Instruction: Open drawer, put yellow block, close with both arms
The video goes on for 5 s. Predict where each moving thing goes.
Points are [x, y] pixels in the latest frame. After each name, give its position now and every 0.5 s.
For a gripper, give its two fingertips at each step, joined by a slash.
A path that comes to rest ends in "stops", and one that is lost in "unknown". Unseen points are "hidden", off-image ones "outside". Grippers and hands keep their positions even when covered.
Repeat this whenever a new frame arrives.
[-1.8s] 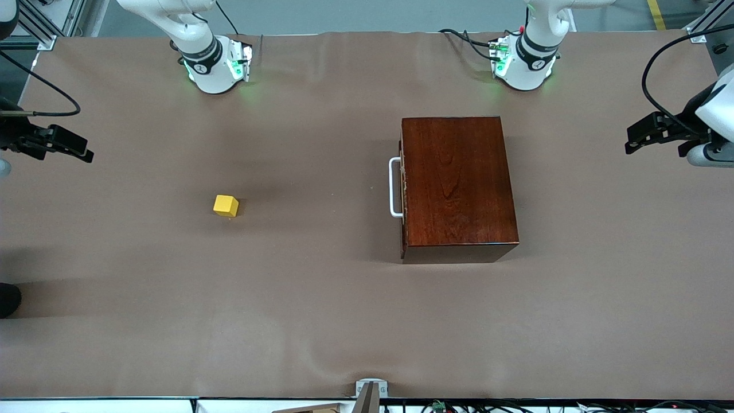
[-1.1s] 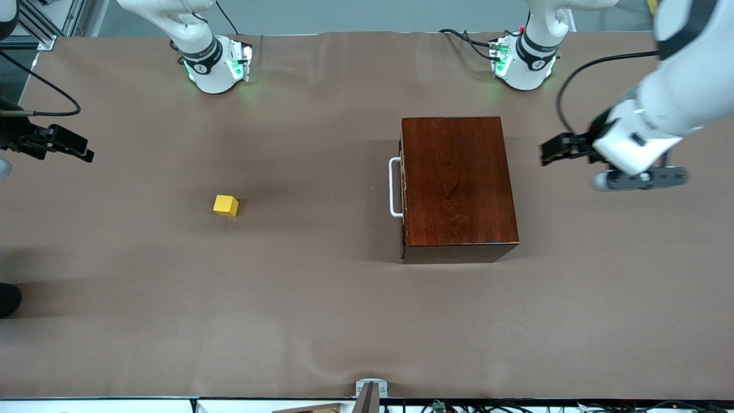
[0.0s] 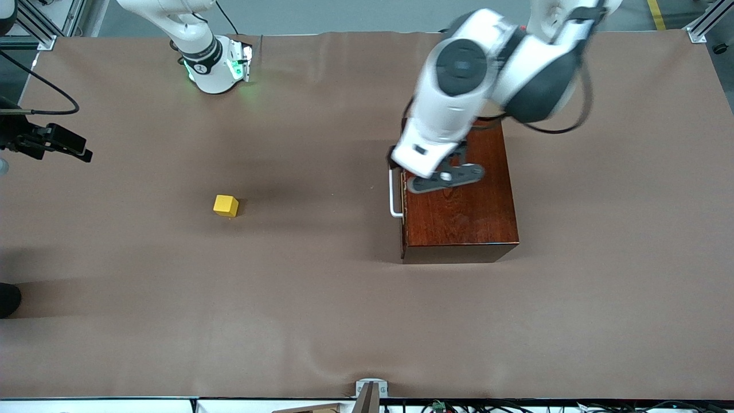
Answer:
wooden drawer with white handle: [448, 190] [448, 190] [448, 190] [448, 190] [448, 190] [445, 190] [438, 190] [429, 190] [419, 190] [408, 190] [399, 190]
robot's left gripper: [402, 169]/[441, 160] [371, 170]/[407, 164] [366, 184]/[398, 179] [365, 184]/[396, 181] [365, 188]/[395, 185] [361, 189]/[391, 186] [346, 190]/[378, 187] [341, 192]/[373, 190] [327, 193]/[359, 192] [317, 194]/[349, 194] [299, 190]/[332, 191]

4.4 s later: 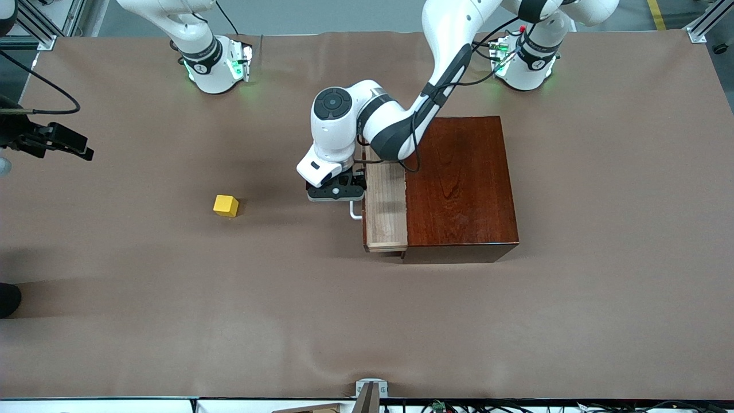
yellow block: [226, 205] [226, 205] [226, 205] [226, 205] [226, 205] [226, 205] [226, 205] [226, 206] [221, 203] [197, 180] [186, 162]
wooden drawer with white handle: [411, 190] [401, 190] [392, 190] stops
robot's left gripper: [320, 194]/[352, 193] [305, 191]/[338, 192] [291, 190]/[324, 192] [298, 212]/[335, 210] [410, 274]/[445, 258] [522, 303]/[555, 286] [567, 279]/[607, 270] [571, 251]/[614, 245] [581, 250]/[624, 244] stops
robot's right gripper: [46, 154]/[90, 156] [46, 154]/[90, 156] [46, 154]/[90, 156] [61, 152]/[105, 152] [143, 143]/[186, 139] [157, 175]/[193, 176] [189, 200]/[220, 201] [203, 207]/[232, 208] [214, 207]/[231, 207] [191, 193]/[210, 194] [184, 159]/[208, 159]

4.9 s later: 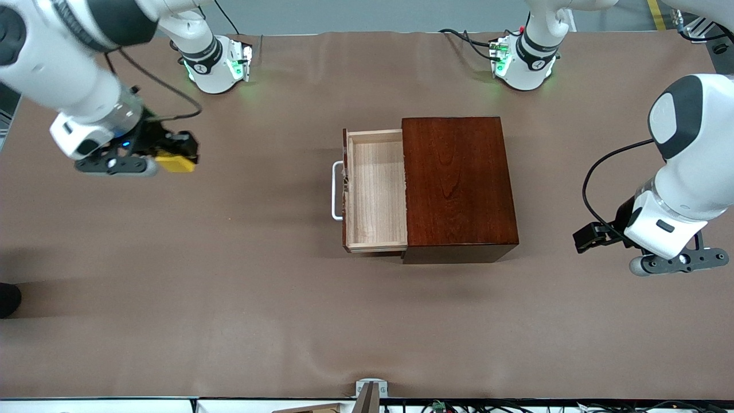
yellow block: [175, 159] [245, 179] [315, 199] [375, 216] stops
robot's left gripper: [580, 249]/[624, 244] [580, 250]/[624, 244] [605, 226]/[653, 223] [616, 174]/[665, 172] [630, 150]/[682, 152] [621, 151]/[671, 153] [578, 162]/[625, 161] [479, 180]/[519, 165] [391, 186]/[417, 160] [329, 190]/[341, 160] [328, 198]/[333, 168]
robot's right gripper: [173, 160]/[196, 160] [311, 165]/[334, 167] [359, 207]/[380, 209] [368, 217]/[388, 218] [363, 220]/[395, 223] [344, 197]/[380, 202] [217, 182]/[258, 187] [91, 164]/[131, 169] [53, 161]/[94, 166] [48, 155]/[92, 159] [49, 155]/[93, 158]

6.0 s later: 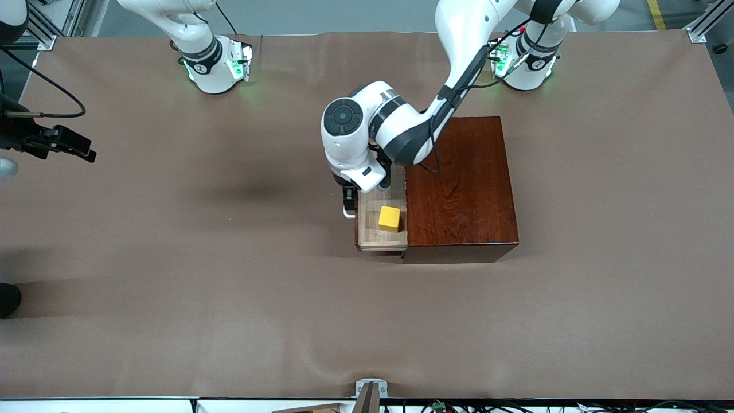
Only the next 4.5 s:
yellow block: [390, 218] [411, 218] hidden hidden hidden hidden hidden hidden hidden hidden
wooden drawer with white handle: [404, 190] [426, 190] [446, 190] stops
robot's left gripper: [351, 203]/[351, 173] [371, 206]/[370, 175] [399, 210]/[395, 178] [404, 201]/[399, 166] [477, 225]/[478, 184] [575, 225]/[582, 184] [612, 183]/[637, 154] [621, 147]/[666, 137] [621, 124]/[674, 126] [623, 121]/[676, 123]

